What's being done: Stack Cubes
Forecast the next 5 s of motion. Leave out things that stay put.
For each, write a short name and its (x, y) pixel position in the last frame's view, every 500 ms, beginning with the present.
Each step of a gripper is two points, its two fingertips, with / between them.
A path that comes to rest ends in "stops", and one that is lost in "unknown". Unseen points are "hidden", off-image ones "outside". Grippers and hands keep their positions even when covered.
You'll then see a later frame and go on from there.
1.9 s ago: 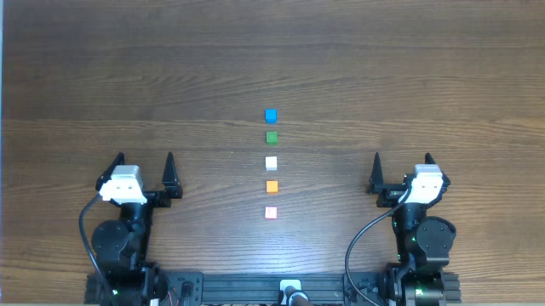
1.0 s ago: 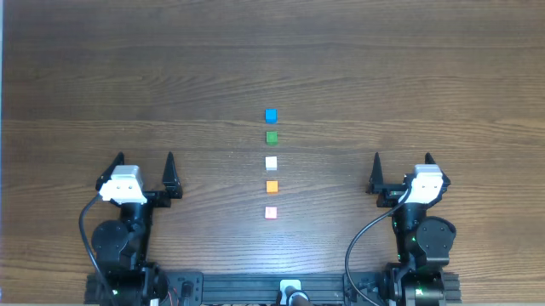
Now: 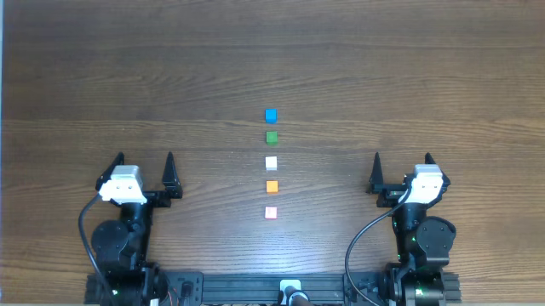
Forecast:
robot's left gripper: (125, 155)/(170, 154) (185, 145)/(221, 166) (216, 186)/(255, 177) (252, 204)/(294, 200) (251, 219)/(287, 216) (256, 218)/(287, 215) (263, 217)/(281, 215) (268, 216)/(276, 215) (260, 219)/(268, 219) (270, 158)/(279, 157) (267, 158)/(276, 157)

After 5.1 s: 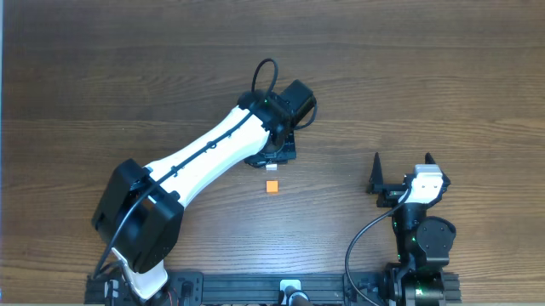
robot's left gripper: (267, 158)/(276, 158) (268, 162)/(276, 161) (270, 161)/(278, 161) (268, 165)/(276, 164) (269, 163)/(278, 163) (269, 163)/(277, 162) (268, 163)/(276, 162) (267, 164)/(277, 163) (257, 166)/(288, 164) (258, 193)/(288, 192) (266, 192)/(281, 191)

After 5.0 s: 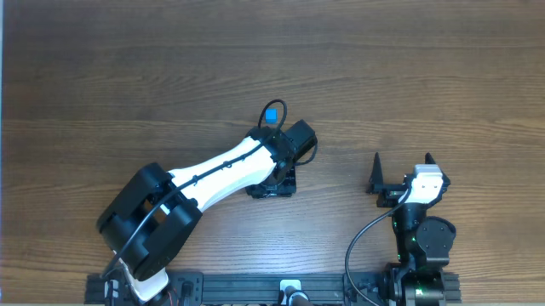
robot's left gripper: (266, 192)/(281, 191) (271, 191)/(278, 191) (266, 175)/(274, 175) (264, 155)/(273, 154) (266, 158)/(274, 157) (268, 160)/(276, 159) (269, 160)/(277, 159) (268, 161)/(276, 160) (267, 161)/(277, 160) (266, 162)/(279, 161) (252, 158)/(291, 154)

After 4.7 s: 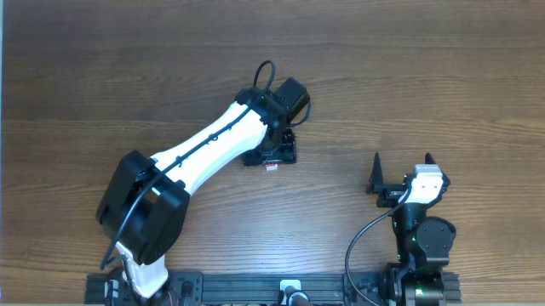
robot's left gripper: (259, 161)/(287, 160) (233, 134)/(272, 124) (159, 85)/(201, 68) (111, 139)/(151, 132) (130, 149)/(173, 152) (142, 152)/(186, 160) stops
robot's right gripper: (377, 156)/(423, 157) (377, 156)/(423, 157) (377, 156)/(423, 157) (377, 156)/(423, 157) (377, 156)/(423, 157) (377, 156)/(423, 157) (377, 156)/(423, 157) (378, 155)/(425, 155) (369, 157)/(415, 154) (371, 116)/(420, 111) (291, 98)/(332, 94)

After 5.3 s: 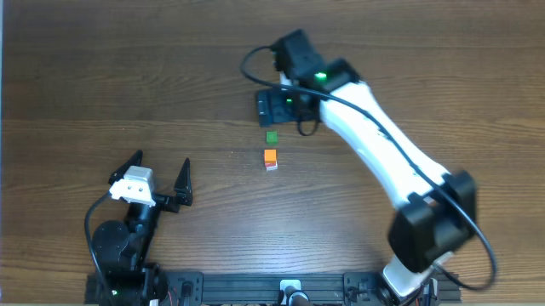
robot's right gripper: (259, 115)/(299, 110) (248, 124)/(286, 120) (250, 138)/(287, 134) (253, 139)/(287, 136) (264, 138)/(275, 138) (267, 138)/(271, 138) (267, 122)/(272, 122) (271, 144)/(277, 144) (263, 149)/(269, 149) (263, 151)/(268, 151) (264, 154)/(269, 154)

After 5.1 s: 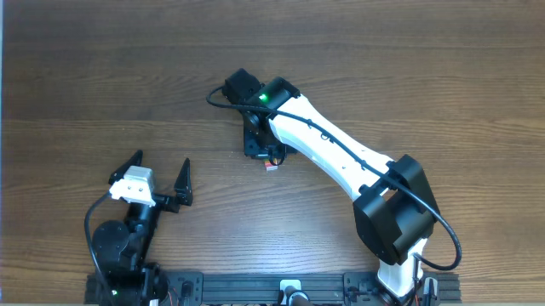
robot's right gripper: (264, 153)/(269, 153) (263, 153)/(269, 153) (264, 154)/(269, 153) (264, 153)/(270, 153) (266, 153)/(272, 152) (251, 153)/(287, 152) (248, 149)/(289, 148) (251, 108)/(292, 108) (251, 119)/(288, 116) (258, 119)/(283, 116) (267, 117)/(274, 117)

